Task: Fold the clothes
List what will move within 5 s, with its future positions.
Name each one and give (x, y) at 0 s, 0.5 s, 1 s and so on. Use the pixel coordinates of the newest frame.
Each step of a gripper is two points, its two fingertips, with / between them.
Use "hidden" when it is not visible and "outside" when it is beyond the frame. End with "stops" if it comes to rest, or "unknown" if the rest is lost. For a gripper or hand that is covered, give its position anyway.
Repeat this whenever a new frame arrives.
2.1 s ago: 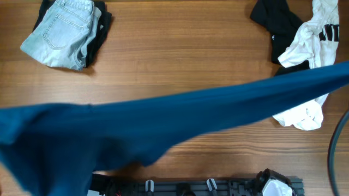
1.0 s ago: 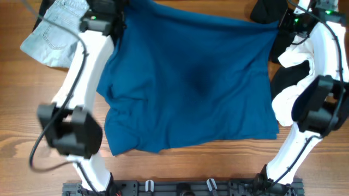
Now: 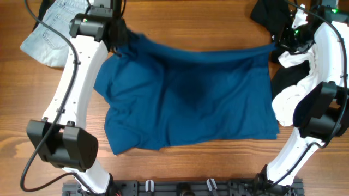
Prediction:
blue t-shirt: (184, 95) (184, 98) (184, 99) (183, 99) (183, 99) (183, 99) (183, 99) (181, 100) (175, 101) stops
robot's left gripper: (112, 38)/(112, 38) (115, 68)/(115, 68) (114, 80)/(118, 79) (104, 80)/(130, 77) (87, 59)/(112, 52) (95, 67)/(114, 63) (95, 70)/(112, 68) (95, 81)/(95, 81) (75, 89)/(77, 88) (59, 95)/(80, 80) (69, 84)/(95, 66)
robot's right gripper: (276, 46)/(277, 46) (274, 56)/(274, 56) (272, 67)/(272, 67) (260, 70)/(278, 77) (259, 67)/(280, 75) (258, 67)/(281, 75) (258, 67)/(281, 75) (258, 67)/(281, 75) (258, 66)/(281, 74) (261, 59)/(285, 67) (272, 61)/(299, 72)

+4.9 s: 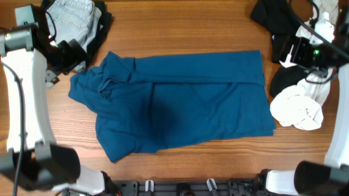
blue t-shirt: (173, 101) (173, 101) (173, 101) (173, 101) (173, 101) (173, 101) (173, 101) (174, 98) (179, 91) stops
robot's left gripper: (61, 78)/(86, 60) (97, 122)/(121, 103) (114, 155)/(127, 139) (122, 158)/(132, 145) (121, 160)/(133, 146) (123, 157)/(134, 145) (133, 145)/(133, 145) (133, 130)/(133, 130) (131, 101)/(131, 101) (112, 94)/(133, 80) (132, 97)/(150, 97)
robot's right gripper: (273, 54)/(300, 65) (271, 63)/(298, 75) (265, 70)/(290, 82) (265, 68)/(291, 80) (265, 67)/(290, 79) (265, 67)/(290, 79) (265, 66)/(290, 77) (265, 64)/(290, 75) stops

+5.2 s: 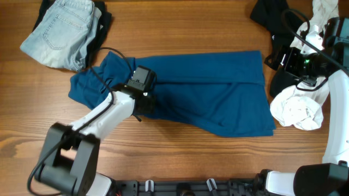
blue t-shirt: (179, 89) (179, 89) (179, 89) (178, 88) (178, 88) (178, 88) (178, 88) (178, 88) (176, 87) (172, 85) (168, 84)
robot's left gripper: (135, 102)/(149, 104) (137, 99)/(144, 100) (134, 104)/(134, 104) (139, 77)/(140, 77) (126, 79)/(145, 78) (119, 80)/(137, 76) (118, 79)/(138, 75) (118, 79)/(138, 75) (119, 80)/(138, 75) (119, 80)/(138, 76) (104, 79)/(122, 72)
robot's right gripper: (266, 62)/(290, 73) (266, 61)/(290, 72) (266, 61)/(290, 72) (265, 61)/(289, 72) (264, 69)/(289, 82) (258, 115)/(280, 132) (256, 120)/(271, 136) (258, 129)/(266, 137) (262, 129)/(262, 130) (269, 103)/(269, 103) (268, 83)/(268, 83)

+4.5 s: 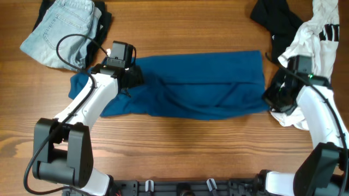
robot's left gripper: (119, 80)/(138, 76) (104, 79)/(122, 72) (100, 77)/(116, 70) (107, 92)/(121, 87) (118, 91)/(131, 87) (122, 96)/(131, 94) (125, 97)/(125, 97) (112, 99)/(112, 99) (89, 104)/(89, 104) (91, 86)/(91, 86) (96, 74)/(101, 71)
robot's right gripper: (269, 103)/(269, 103) (268, 83)/(268, 83) (266, 76)/(266, 76) (266, 72)/(266, 72) (266, 72)/(266, 72) (266, 72)/(266, 72) (265, 76)/(265, 76) (272, 94)/(272, 94) (274, 96)/(275, 96) (265, 86)/(265, 86) (251, 80)/(254, 82)

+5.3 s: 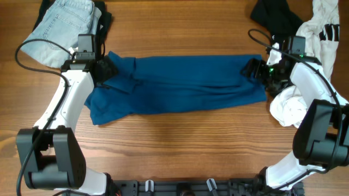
blue t-shirt: (168, 85) (168, 85) (168, 85) (168, 85) (180, 84) (169, 86) (159, 87) stops
robot's left gripper: (89, 79)/(109, 67) (78, 82)/(102, 70) (74, 82)/(98, 69) (74, 82)/(98, 69) (67, 84)/(90, 70) (64, 86)/(87, 72) (64, 86)/(88, 72) (64, 86)/(88, 72) (67, 85)/(90, 71) stops
robot's right gripper: (241, 72)/(261, 81) (247, 76)/(269, 80) (249, 79)/(263, 81) (255, 81)/(255, 81) (275, 63)/(275, 63) (226, 64)/(227, 64) (193, 66)/(193, 66) (168, 77)/(184, 72) (187, 71)/(202, 70) (191, 64)/(194, 64) (183, 63)/(183, 63)

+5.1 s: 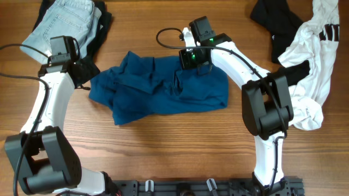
robot's left gripper: (67, 83)/(90, 69) (66, 83)/(90, 69) (67, 83)/(90, 69) (67, 83)/(90, 69) (67, 83)/(90, 69) (68, 83)/(91, 68) (74, 89)/(99, 78) (79, 92)/(104, 88) (87, 91)/(109, 88) (103, 85)/(120, 83) (113, 79)/(125, 79)
robot's right gripper: (181, 63)/(182, 63) (185, 60)/(197, 57) (190, 81)/(191, 81) (190, 97)/(190, 97) (194, 62)/(195, 62) (187, 65)/(187, 65) (178, 72)/(196, 62) (182, 63)/(203, 52) (187, 61)/(209, 51) stops

